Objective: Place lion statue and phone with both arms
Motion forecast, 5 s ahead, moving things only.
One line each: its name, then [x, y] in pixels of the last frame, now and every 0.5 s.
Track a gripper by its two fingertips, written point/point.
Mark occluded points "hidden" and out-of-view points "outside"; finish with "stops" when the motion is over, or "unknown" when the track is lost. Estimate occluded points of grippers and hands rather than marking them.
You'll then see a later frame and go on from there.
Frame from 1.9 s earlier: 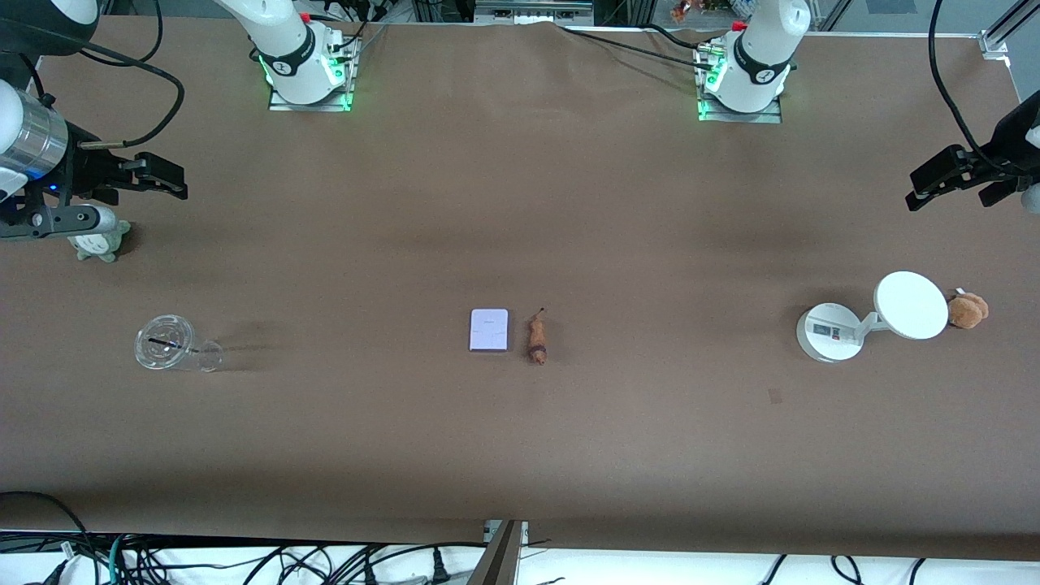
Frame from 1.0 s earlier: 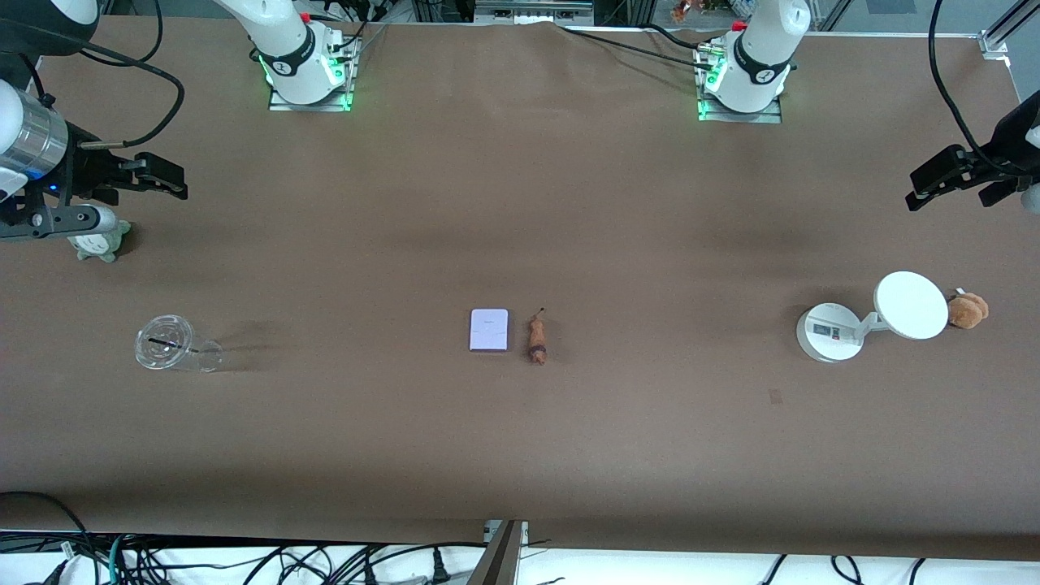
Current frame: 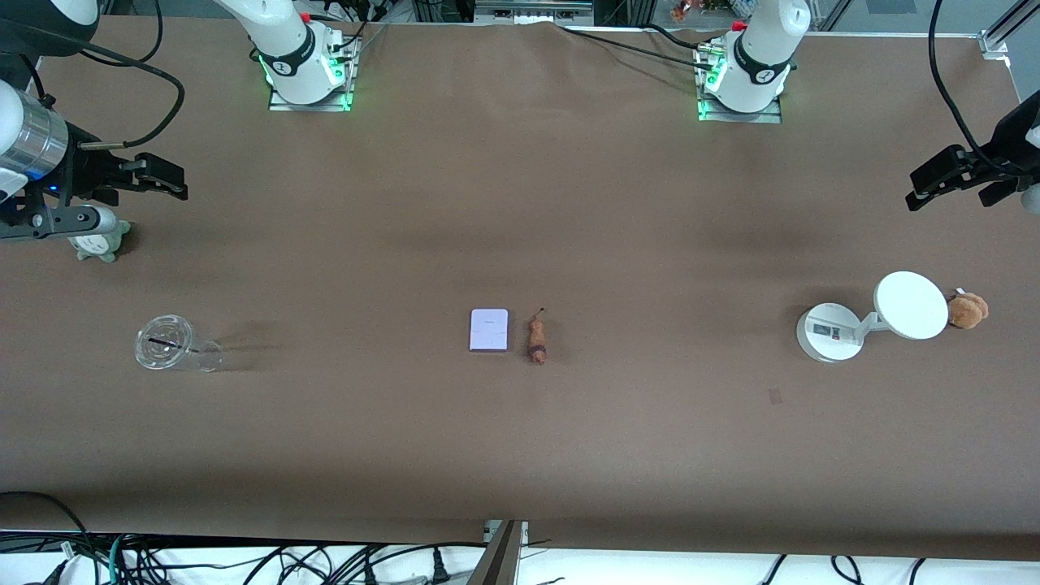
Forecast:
robot's left gripper: [911, 204]/[979, 200] [911, 204]/[979, 200] [911, 204]/[979, 200] [903, 213]/[969, 209] [891, 223]/[956, 218] [896, 204]/[961, 201] [860, 214]/[921, 212] [709, 263]/[764, 253] [597, 317]/[644, 305] [521, 328]/[565, 319] [515, 335]/[558, 327]
robot's right gripper: [120, 200]/[183, 194] [120, 200]/[183, 194] [120, 200]/[183, 195] [120, 200]/[183, 195] [121, 201]/[183, 196] [124, 204]/[186, 198] [126, 205]/[188, 200] [130, 209]/[191, 203] [136, 213]/[196, 208] [145, 224]/[204, 219] [186, 262]/[242, 255]

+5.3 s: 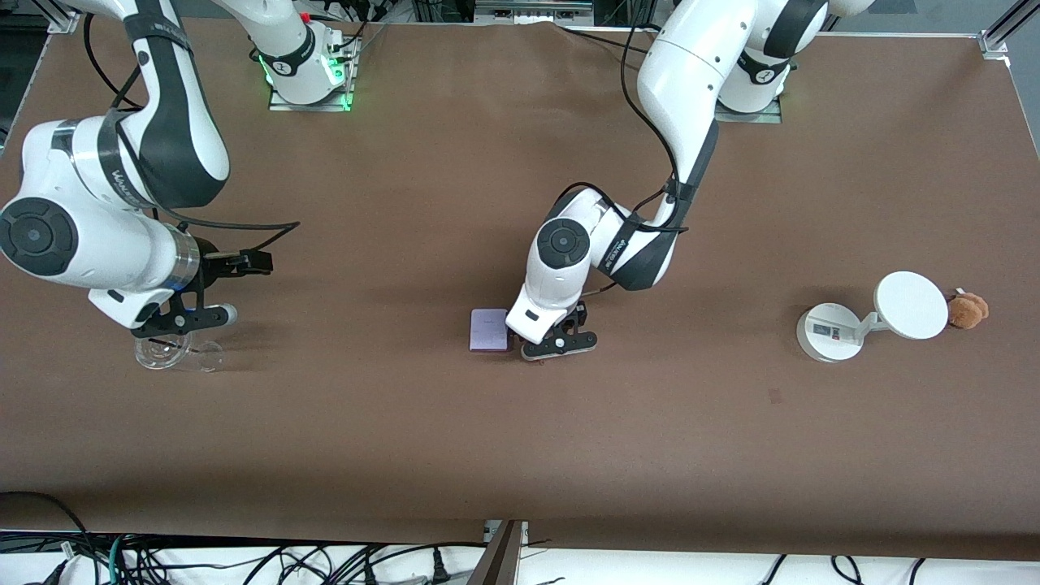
small brown lion statue: hidden hidden hidden hidden [710, 362] [763, 365] [775, 363] [781, 360] [781, 356] [770, 352] [768, 350]
robot's left gripper: [520, 335]/[560, 329] [518, 339]/[550, 334] [525, 339]/[539, 337] [544, 346]/[559, 344] [664, 353]/[681, 353] [752, 358]/[770, 357] [780, 360]/[796, 359] [780, 356]/[795, 356] [772, 352]/[787, 352] [762, 353]/[777, 353] [743, 349]/[777, 350]
robot's right gripper: [212, 277]/[265, 269] [214, 280]/[267, 272] [219, 280]/[271, 272] [221, 282]/[273, 274] [243, 288]/[293, 279] [304, 291]/[352, 287] [383, 297]/[430, 297] [437, 308]/[481, 314] [465, 316]/[506, 320] [470, 322]/[510, 325] [470, 324]/[507, 325]

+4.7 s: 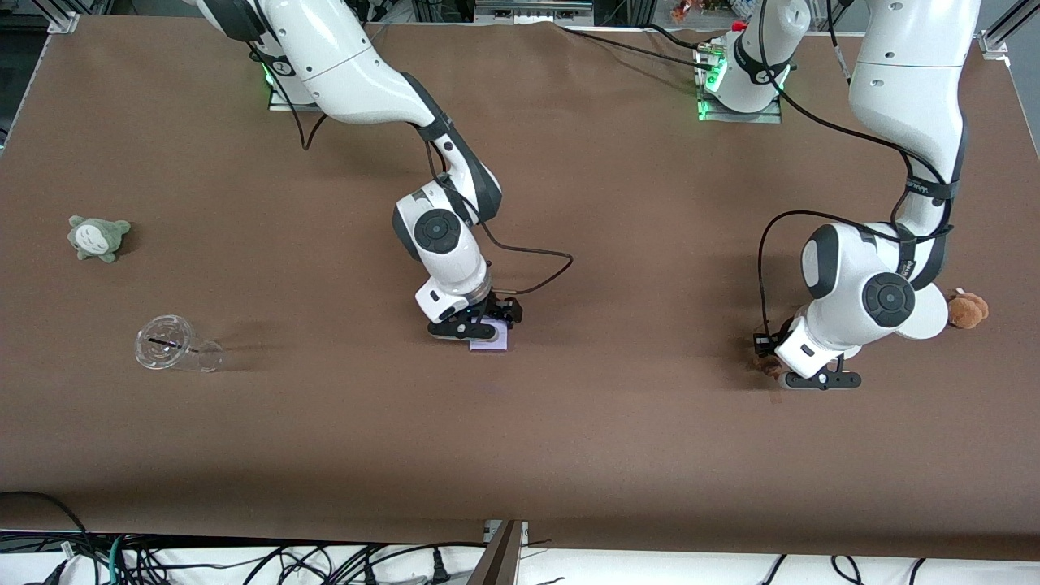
lavender folded phone: [489, 328] [488, 331] [474, 339] [375, 353] [286, 363] [280, 360] [270, 359] stops
robot's left gripper: [760, 352]/[776, 352] [740, 349]/[782, 350] [755, 339]/[802, 340] [806, 292]/[862, 295] [875, 237]/[946, 241] [887, 228]/[961, 231] [832, 204]/[903, 203] [832, 202]/[904, 202] [864, 181]/[941, 188] stops
robot's right gripper: [469, 322]/[510, 325] [472, 324]/[506, 326] [458, 332]/[493, 334] [351, 353]/[390, 350] [259, 357]/[298, 353] [261, 353]/[298, 351] [250, 353]/[287, 352] [244, 353]/[287, 352] [224, 355]/[272, 352] [169, 300]/[225, 297] [127, 231]/[188, 226]

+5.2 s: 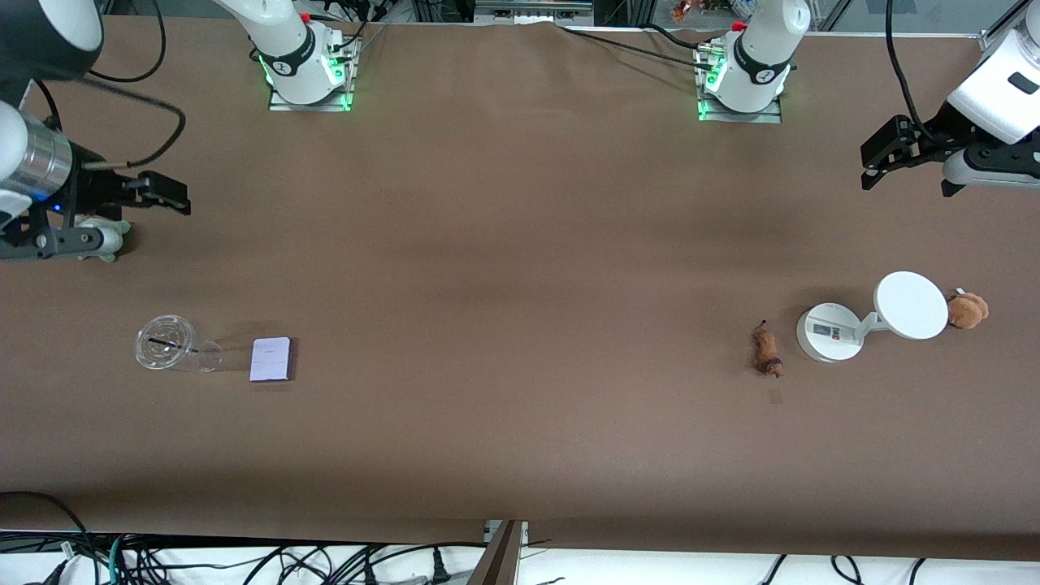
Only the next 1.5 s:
robot's right gripper: [122, 212]/[185, 207] [93, 179]/[161, 173] [98, 190]/[166, 185] [99, 190]/[166, 185]

